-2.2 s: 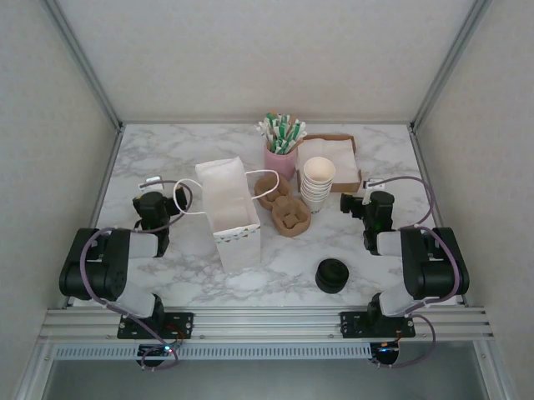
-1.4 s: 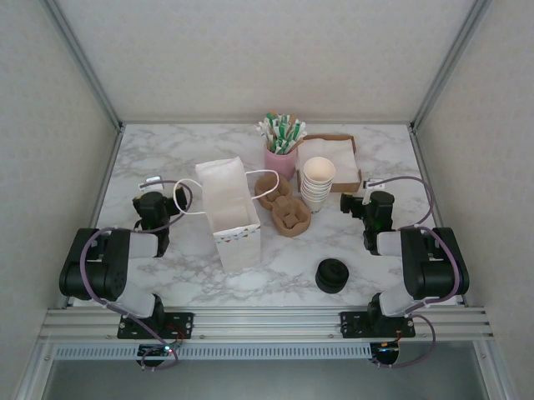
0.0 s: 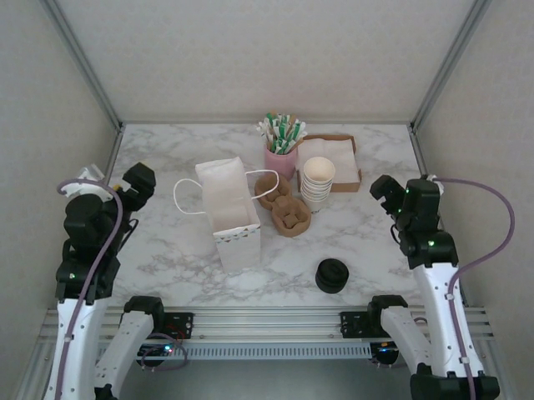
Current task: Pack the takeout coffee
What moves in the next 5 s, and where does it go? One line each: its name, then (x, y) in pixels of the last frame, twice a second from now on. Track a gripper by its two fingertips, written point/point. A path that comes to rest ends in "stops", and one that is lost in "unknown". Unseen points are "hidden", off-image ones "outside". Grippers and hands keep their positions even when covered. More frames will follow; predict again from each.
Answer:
black paper coffee cup: (318, 176) (318, 176) (318, 176) (318, 176) (318, 176) (317, 176) (316, 176) (319, 170) (330, 160) (335, 169) (321, 205)
robot's left gripper: (115, 187)/(136, 164) (133, 195)/(156, 178) (129, 198)/(151, 178) (128, 199)/(150, 179) (129, 200)/(150, 180) (128, 200)/(149, 180) (126, 201)/(147, 180) (126, 201)/(147, 180) (125, 202)/(146, 181) (120, 204)/(142, 181) (119, 206)/(140, 183)
robot's right gripper: (381, 184)/(404, 206) (365, 164)/(390, 183) (346, 153)/(367, 167) (331, 172)/(342, 177) (329, 173)/(337, 176) (329, 175)/(333, 176) (331, 175)/(331, 175) (335, 170)/(335, 170) (347, 161)/(347, 161) (360, 166)/(360, 166) (336, 216)/(336, 216)

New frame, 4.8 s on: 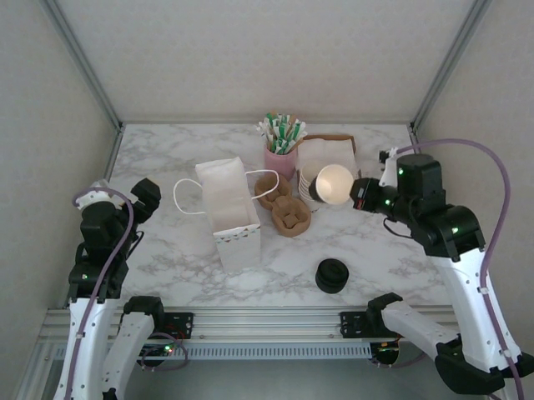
black paper coffee cup: (331, 184) (310, 228) (296, 251) stops
robot's right gripper: (351, 188)/(351, 188) (325, 233)/(326, 233) (311, 250)/(311, 250) (307, 248)/(307, 248) (306, 246)/(317, 246) (326, 241)/(349, 242) (327, 262)/(352, 265) (323, 266)/(347, 270) stops

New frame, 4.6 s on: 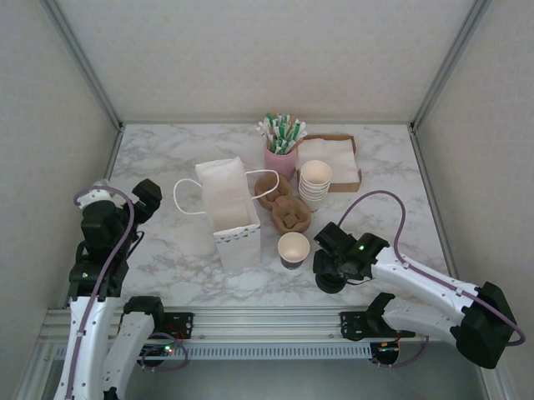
black plastic lid: (331, 272) (327, 264) (323, 256) (319, 248) (309, 248) (298, 248) (290, 248) stops
robot's right gripper: (320, 268)/(346, 271) (322, 268)/(346, 271) (328, 258)/(350, 261) (314, 244)/(336, 243) (291, 247)/(312, 241) (282, 248)/(304, 241) stops

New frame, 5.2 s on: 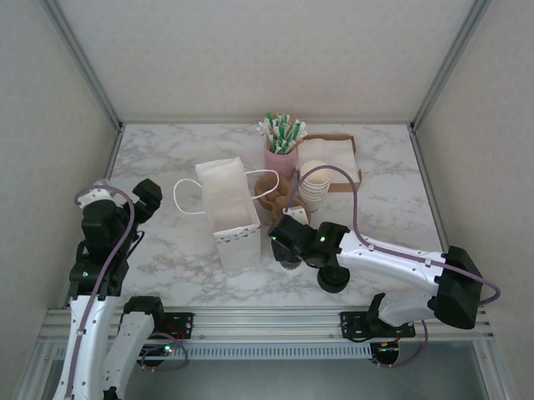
black paper coffee cup: (290, 251) (291, 251) (296, 253) (304, 255) stops
black plastic lid: (290, 248) hidden hidden (304, 252) stops
robot's right gripper: (280, 248)/(303, 243) (281, 248)/(303, 243) (282, 248)/(304, 244) (296, 253)/(320, 248) (296, 252)/(321, 248) (294, 252)/(323, 248) (295, 252)/(324, 249) (299, 249)/(324, 250) (297, 246)/(325, 248) (291, 241)/(320, 242) (289, 249)/(315, 230)

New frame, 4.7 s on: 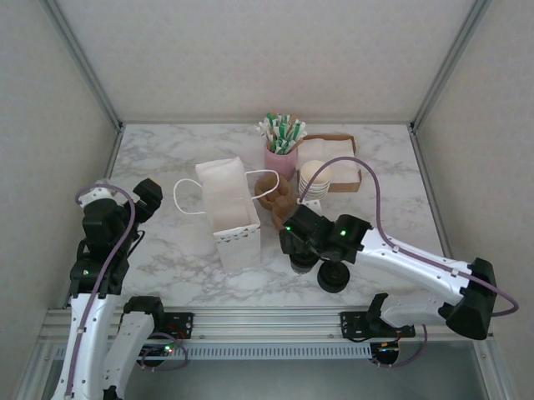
black paper coffee cup: (304, 255) (304, 255) (304, 255) (304, 255) (304, 254) (302, 252) (307, 247) (314, 240) (321, 234) (323, 230) (323, 230)
black plastic lid: (304, 252) (304, 252) (304, 252) (304, 252) (304, 251) (302, 249) (307, 243) (315, 236) (322, 229) stops
robot's right gripper: (287, 240)/(317, 235) (299, 265)/(318, 236) (301, 264)/(314, 238) (297, 265)/(309, 238) (296, 263)/(307, 239) (295, 262)/(305, 238) (299, 250)/(314, 227) (307, 242)/(325, 220) (315, 236)/(335, 216) (312, 237)/(333, 216) (298, 207)/(318, 196)

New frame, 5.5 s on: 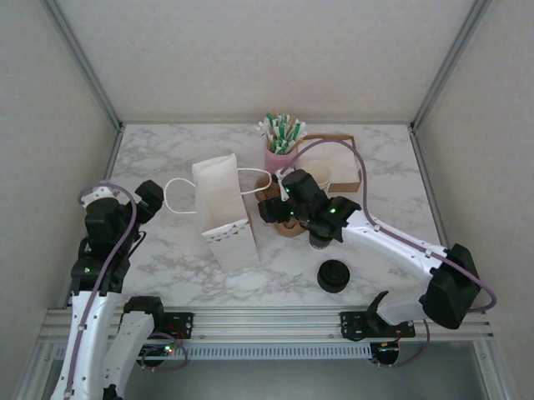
robot's left gripper: (124, 207)/(146, 185) (105, 208)/(126, 187) (140, 190)/(152, 181) (155, 185)/(158, 183) (154, 184)/(154, 184) (147, 185)/(147, 185) stops
robot's right gripper: (262, 208)/(280, 201) (251, 207)/(269, 202) (251, 207)/(270, 202) (252, 206)/(271, 201) (256, 203)/(276, 198) (266, 193)/(285, 189) (273, 202)/(286, 196) (272, 206)/(285, 200) (277, 204)/(289, 198) (276, 204)/(286, 200) (276, 197)/(286, 193)

